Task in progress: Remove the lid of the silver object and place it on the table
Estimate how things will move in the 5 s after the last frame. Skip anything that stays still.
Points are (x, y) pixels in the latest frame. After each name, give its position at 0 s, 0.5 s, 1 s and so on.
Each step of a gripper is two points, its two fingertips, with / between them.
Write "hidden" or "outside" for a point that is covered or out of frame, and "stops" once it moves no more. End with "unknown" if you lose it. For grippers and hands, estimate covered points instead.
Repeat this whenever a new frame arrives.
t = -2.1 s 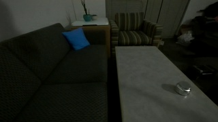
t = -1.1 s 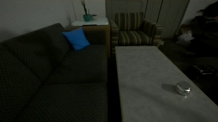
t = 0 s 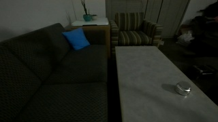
gripper: outside outside/(213, 29) outside/(204, 49) outside/(202, 48) (202, 64)/(185, 65) (195, 73)/(180, 74) (192, 72)/(178, 74) (195, 79)/(184, 83) (188, 78)/(183, 83) (187, 79)/(182, 84) (189, 84)/(182, 88)

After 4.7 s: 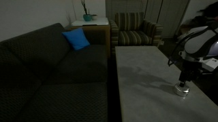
gripper: (188, 81)/(182, 86) (189, 84)/(181, 88) (186, 83)/(177, 85) (186, 85)/(173, 84) (189, 90)/(174, 89) (190, 90)/(175, 89) (192, 90)/(176, 89) (195, 89)/(179, 87) (193, 87)/(179, 87) (192, 87)/(178, 87) (191, 89)/(179, 89)

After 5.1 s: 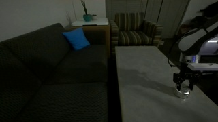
round clear lid with silver rim: (183, 89) (183, 89) (186, 88) (187, 87) (187, 86) (187, 89) (184, 92) (182, 90) (182, 91) (182, 92) (180, 94)
gripper: (190, 90)/(179, 90) (189, 89)/(179, 89) (192, 88)/(182, 88) (193, 87)/(183, 88) (193, 86)/(183, 88) (191, 88)/(182, 91) (188, 91)/(179, 94) (185, 90)/(176, 92) (187, 92)/(179, 95) (185, 91)/(180, 96) (182, 93)/(175, 97)

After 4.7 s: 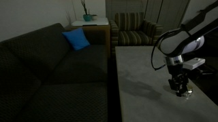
round clear lid with silver rim: (182, 92) (179, 95) (175, 98) (171, 98) (170, 95) (173, 98) (176, 98) (173, 99) (170, 102) (169, 103) (168, 104)
gripper: (185, 91)/(180, 96) (178, 95)/(170, 99) (176, 103)/(167, 105) (176, 102)/(165, 99) (173, 99)/(161, 95) (180, 104)/(166, 100) (184, 105)/(170, 101) (177, 104)/(163, 99) (175, 107)/(163, 100) (173, 107)/(163, 99) (175, 109)/(163, 99)

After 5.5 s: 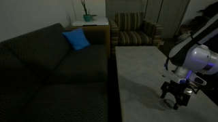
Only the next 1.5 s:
gripper: (175, 109)/(163, 99) (175, 110)/(163, 98) (179, 110)/(168, 97) (181, 111)/(170, 97)

